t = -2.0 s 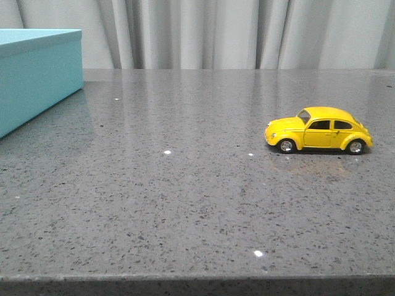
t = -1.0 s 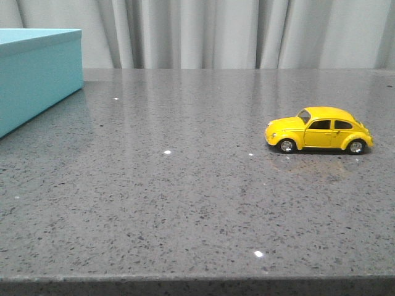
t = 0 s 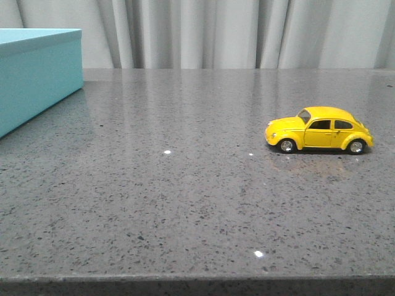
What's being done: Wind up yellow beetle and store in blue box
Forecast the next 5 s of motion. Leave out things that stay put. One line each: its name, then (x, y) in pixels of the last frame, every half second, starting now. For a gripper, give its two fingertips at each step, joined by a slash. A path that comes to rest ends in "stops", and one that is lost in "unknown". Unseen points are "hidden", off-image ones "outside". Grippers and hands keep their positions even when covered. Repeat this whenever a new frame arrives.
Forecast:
yellow toy beetle car: (319, 131) (319, 131) (319, 131) (319, 131) (319, 131) (319, 131) (318, 131) (320, 131) (348, 131) (390, 130) (343, 128)
right gripper: outside outside outside outside (312, 81)/(370, 91) (303, 103)/(362, 112) (304, 110)/(363, 118) (305, 119)/(365, 125) (337, 120)/(379, 125) (389, 120)/(394, 125) outside

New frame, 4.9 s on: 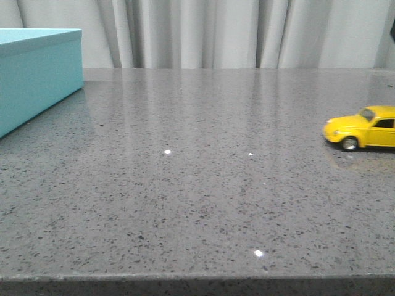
yellow toy beetle car: (376, 129) (210, 125) (83, 121) (58, 120) (58, 120) (58, 120) (58, 120) (73, 89) hidden hidden hidden
left gripper: outside outside outside outside (59, 46)/(62, 18) (62, 102)/(73, 74) (68, 128)/(78, 110) (87, 94)/(92, 82) outside outside outside

